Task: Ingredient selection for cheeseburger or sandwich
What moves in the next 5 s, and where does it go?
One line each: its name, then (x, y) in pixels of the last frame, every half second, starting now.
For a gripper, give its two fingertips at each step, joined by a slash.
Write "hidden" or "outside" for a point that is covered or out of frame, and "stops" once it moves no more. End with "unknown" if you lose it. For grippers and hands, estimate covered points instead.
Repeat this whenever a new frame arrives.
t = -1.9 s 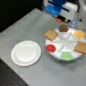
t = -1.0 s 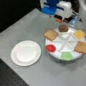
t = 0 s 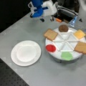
gripper: (44, 22)/(52, 21) (45, 24)/(52, 21) (42, 26)/(49, 22) (40, 29)/(46, 24) (43, 31)/(47, 26) (45, 32)/(48, 26) (46, 33)/(49, 26) (47, 34)/(50, 27) (47, 35)/(50, 28) (47, 35)/(50, 28) (48, 34)/(49, 31)

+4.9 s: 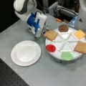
brown bread slice: (51, 35) (51, 34) (48, 32) (45, 31) (40, 28) (35, 28) (30, 33) (24, 38) (22, 42) (22, 45) (22, 48)
gripper: (48, 34)/(49, 30) (48, 33)/(49, 32) (46, 32)/(47, 31) (43, 29)/(44, 28) (38, 25)/(38, 24) (31, 27)/(32, 26) (23, 31)/(23, 31) (20, 35)/(21, 34) (20, 41)/(21, 41) (20, 44)/(21, 44) (20, 45)/(21, 45)

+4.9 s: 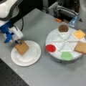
brown bread slice: (22, 47) (23, 49) (24, 51) (25, 53) stops
gripper: (20, 45)/(21, 45) (20, 46)/(21, 46) (20, 46)/(21, 46) (19, 46)/(22, 45) (18, 46)/(23, 45) (20, 42)/(25, 41) (28, 37)/(34, 38) (38, 32)/(46, 34) (51, 29)/(61, 33) (58, 32)/(70, 36) (60, 34)/(71, 39)

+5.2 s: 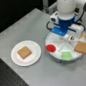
brown bread slice: (82, 48) (82, 48) (82, 48) (82, 48) (82, 48) (82, 48) (82, 48) (82, 48) (82, 48) (82, 47) (82, 45)
red tomato slice: (51, 48) (51, 48) (51, 48) (51, 48) (51, 48) (51, 48) (51, 48) (51, 48) (51, 48) (51, 49) (52, 50)
green lettuce leaf: (67, 56) (67, 56) (67, 56) (67, 56) (67, 56) (67, 56) (67, 56) (67, 56) (67, 56) (68, 56) (70, 56)
gripper: (60, 34)/(71, 39) (61, 35)/(71, 40) (60, 35)/(71, 41) (60, 36)/(70, 41) (60, 37)/(70, 42) (60, 38)/(70, 43) (60, 38)/(70, 43) (60, 38)/(70, 43) (60, 39)/(71, 43) (60, 40)/(71, 43) (59, 40)/(71, 43)

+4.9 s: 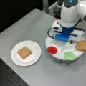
brown bread slice: (82, 46) (83, 45) (83, 43) (83, 42) (83, 41) (83, 41) (83, 40) (82, 40) (82, 40) (81, 38) (81, 36)
brown burger patty: hidden hidden hidden hidden hidden hidden hidden (55, 31) (54, 31) (53, 32) (52, 34)
red tomato slice: (52, 50) (53, 51) (55, 52) (56, 53) (57, 53) (57, 53) (58, 54) (58, 54) (59, 54) (61, 55) (64, 55)
green lettuce leaf: (70, 56) (71, 55) (73, 55) (74, 55) (75, 54) (76, 54) (76, 54) (77, 54) (77, 53) (78, 52) (80, 50)
gripper: (59, 40)/(71, 43) (59, 40)/(71, 42) (59, 41)/(71, 42) (59, 41)/(71, 41) (59, 42)/(70, 41) (59, 42)/(70, 41) (59, 42)/(70, 41) (59, 43)/(70, 41) (59, 43)/(70, 41) (59, 43)/(70, 40) (59, 44)/(69, 40)

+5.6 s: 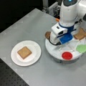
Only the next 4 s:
gripper: (59, 44)/(69, 39) (59, 43)/(69, 38) (60, 41)/(71, 37) (61, 35)/(73, 33) (61, 30)/(74, 31) (54, 24)/(66, 27) (48, 20)/(57, 21) (44, 21)/(50, 20) (43, 24)/(48, 21)

